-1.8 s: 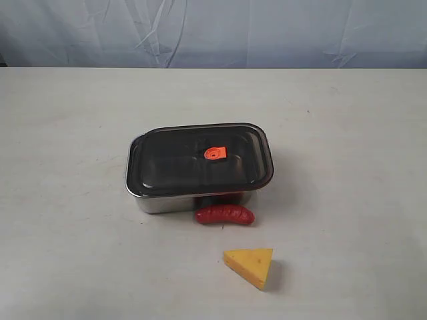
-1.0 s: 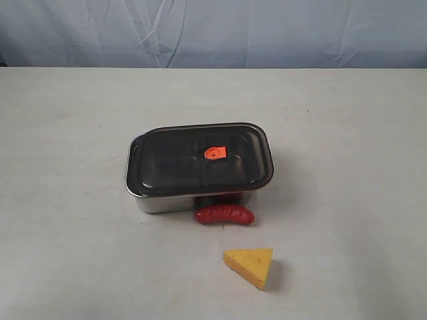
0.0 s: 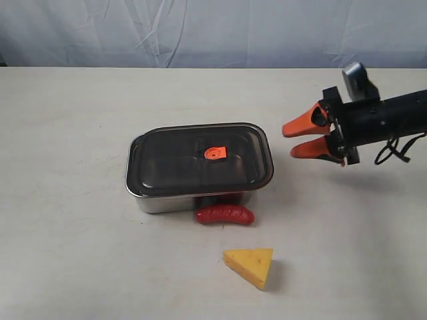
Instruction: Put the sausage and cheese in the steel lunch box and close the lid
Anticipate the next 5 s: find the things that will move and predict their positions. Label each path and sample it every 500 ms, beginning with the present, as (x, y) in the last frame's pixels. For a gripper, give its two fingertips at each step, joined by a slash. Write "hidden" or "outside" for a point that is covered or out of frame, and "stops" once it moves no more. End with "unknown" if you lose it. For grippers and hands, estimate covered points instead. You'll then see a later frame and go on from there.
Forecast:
translucent lid with orange seal: (204, 159) (204, 159) (204, 159) (202, 158) (200, 155) (202, 127) (240, 106) (332, 142) (322, 184) (317, 205) (316, 208)
robot's right gripper: (282, 130)/(293, 151) (259, 148)/(269, 165) (259, 149)/(267, 164) (252, 154)/(260, 166) (254, 157)/(258, 163) (254, 123)/(258, 129) (278, 54)/(283, 58) (371, 123)/(375, 112) (333, 228)/(334, 214) (309, 238)/(320, 209) (256, 225)/(275, 206)

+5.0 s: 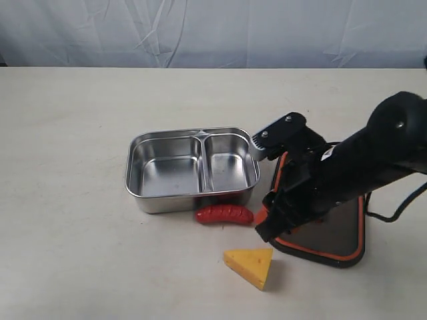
red sausage: (225, 215) (225, 215) (225, 215) (223, 213) (217, 206) (217, 205) (217, 205) (217, 206) (218, 206) (216, 212) (215, 215)
robot's right gripper: (256, 225)/(275, 206) (239, 222)/(261, 207) (240, 224)/(262, 208) (232, 222)/(254, 208) (234, 223)/(246, 216) (238, 227)/(238, 227) (231, 218)/(231, 218) (217, 201)/(244, 193) (231, 194)/(232, 194) (237, 206)/(237, 206) (231, 218)/(231, 218)

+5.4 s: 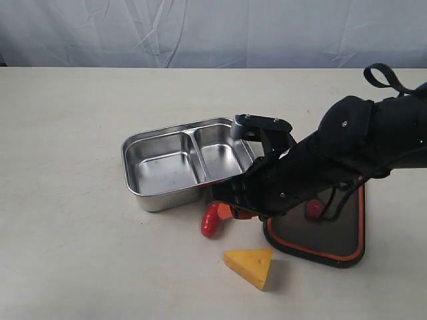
red sausage: (215, 215) (215, 215) (215, 215) (215, 215) (215, 215) (214, 215) (215, 215) (217, 226) (217, 216) (204, 163) (177, 149)
robot's right gripper: (218, 214)/(240, 212) (199, 205)/(222, 207) (202, 228)/(232, 233) (201, 212)/(230, 220) (201, 205)/(230, 213) (201, 215)/(229, 224) (199, 212)/(226, 224) (201, 226)/(221, 234) (201, 226)/(222, 234) (186, 157)/(207, 164) (150, 148)/(170, 153)

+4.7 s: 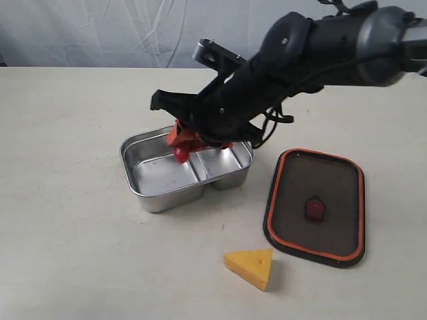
red sausage: (183, 141) (173, 155) (163, 168) (157, 176) stops
yellow cheese wedge: (252, 268) (252, 268) (252, 268) (252, 268) (252, 268) (252, 269) (252, 270) (253, 271) (236, 190) (219, 125) (223, 155)
robot's right gripper: (166, 140)/(187, 146) (147, 149)/(171, 155) (183, 158)/(209, 154) (248, 205)/(269, 189) (243, 251)/(260, 219) (249, 269)/(258, 234) (242, 285)/(243, 245) (250, 291)/(250, 261) (214, 177)/(223, 149) (209, 137)/(225, 117) (206, 151)/(224, 130)

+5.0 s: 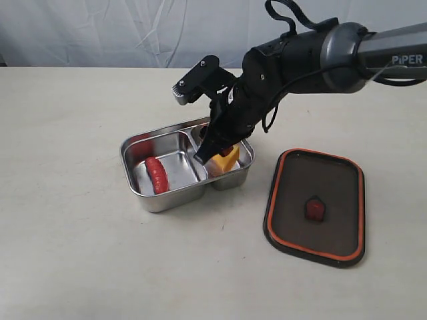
translucent lid with orange seal: (316, 208) (316, 208) (316, 208) (316, 208) (316, 208) (316, 210) (322, 185) (304, 126) (275, 139) (255, 145) (247, 140)
robot's left gripper: outside outside outside outside outside outside outside outside outside (21, 154)/(21, 154) (101, 116)/(103, 114)
robot's right gripper: (206, 151)/(224, 130) (251, 120)/(263, 114) (330, 194)/(356, 190) (338, 200)/(375, 199) (335, 205)/(371, 209) (341, 221)/(365, 224) (355, 219)/(363, 219) (345, 132)/(354, 133) (308, 163)/(316, 164) (292, 156)/(299, 156) (278, 162)/(285, 161)

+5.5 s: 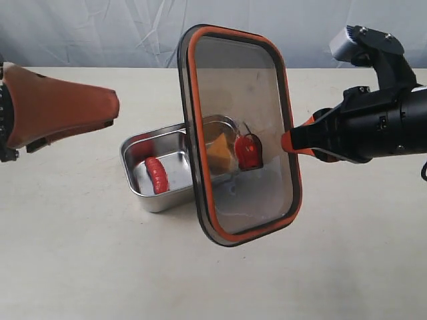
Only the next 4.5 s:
translucent lid with orange seal: (240, 135) (241, 129) (246, 126) (254, 119) (247, 113) (245, 116) (242, 115) (240, 114) (231, 108) (222, 102)
robot's left gripper: (118, 115)/(123, 106) (165, 128)/(179, 126) (200, 118)/(217, 115) (211, 108)/(229, 111) (191, 100)/(213, 104) (186, 99)/(208, 102) (184, 96)/(206, 98) (198, 107)/(220, 109) (208, 116)/(215, 117) (190, 108)/(198, 109)
robot's right gripper: (284, 141)/(291, 140) (285, 137)/(292, 136) (287, 134)/(295, 133) (286, 133)/(293, 132) (289, 126)/(296, 126) (288, 127)/(295, 126) (287, 126)/(295, 126) (287, 126)/(294, 126) (287, 126)/(294, 126) (279, 125)/(307, 123)

